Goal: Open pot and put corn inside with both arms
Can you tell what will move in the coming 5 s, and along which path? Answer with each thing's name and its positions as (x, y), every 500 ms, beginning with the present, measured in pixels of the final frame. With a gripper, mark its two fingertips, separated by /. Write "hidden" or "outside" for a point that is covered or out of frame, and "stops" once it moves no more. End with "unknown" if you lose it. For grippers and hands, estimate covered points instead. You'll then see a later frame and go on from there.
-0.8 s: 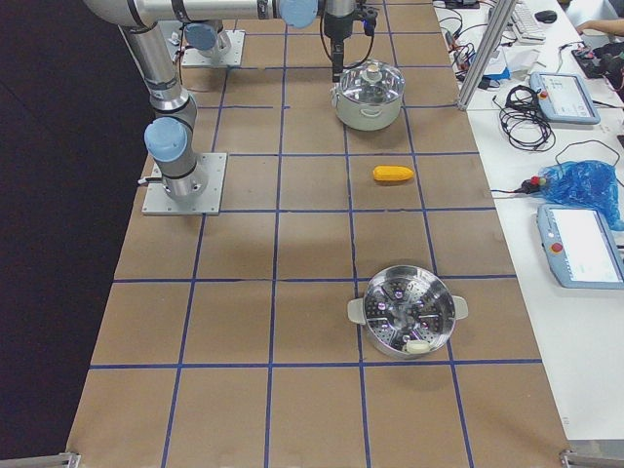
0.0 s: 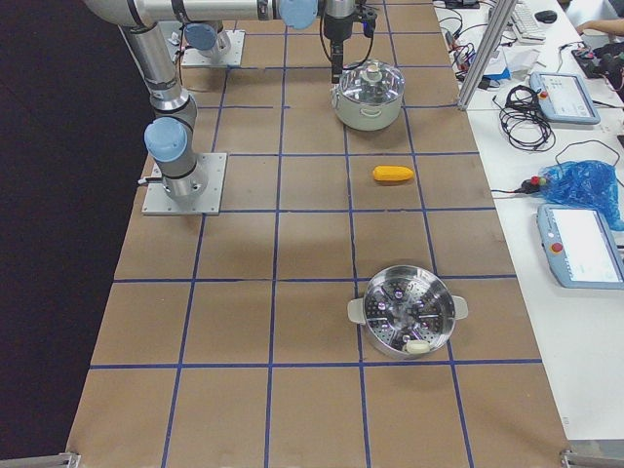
yellow corn cob: (393, 174) (393, 174) (393, 174) (393, 174) (393, 174) (393, 174) (393, 174) (393, 174) (398, 154) (399, 135) (390, 115)
glass pot lid: (371, 80) (371, 80) (371, 80) (371, 80) (371, 80) (372, 73) (377, 44) (381, 14) (374, 30) (370, 43) (370, 45)
left gripper: (335, 83)/(335, 77) (335, 83)/(335, 77) (335, 82)/(335, 77) (344, 90)/(344, 84) (362, 108)/(361, 101) (376, 128)/(375, 120) (380, 157)/(379, 148) (383, 185)/(382, 176) (385, 165)/(384, 157) (384, 144)/(383, 137) (376, 124)/(375, 117)

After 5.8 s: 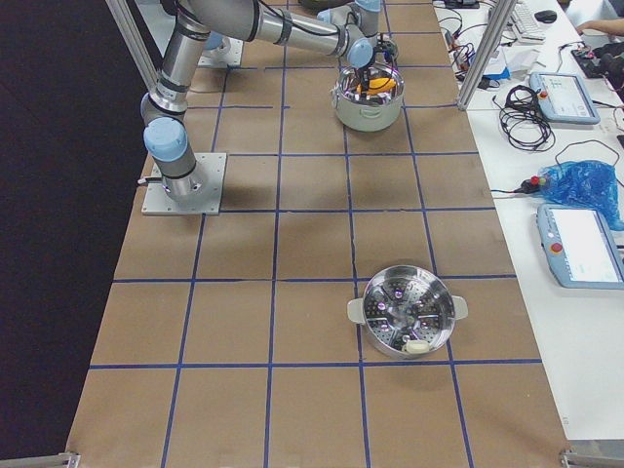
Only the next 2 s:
left gripper: (365, 95)/(364, 88) (365, 95)/(365, 87) (353, 87)/(353, 79) (340, 78)/(339, 71) (327, 70)/(327, 63)

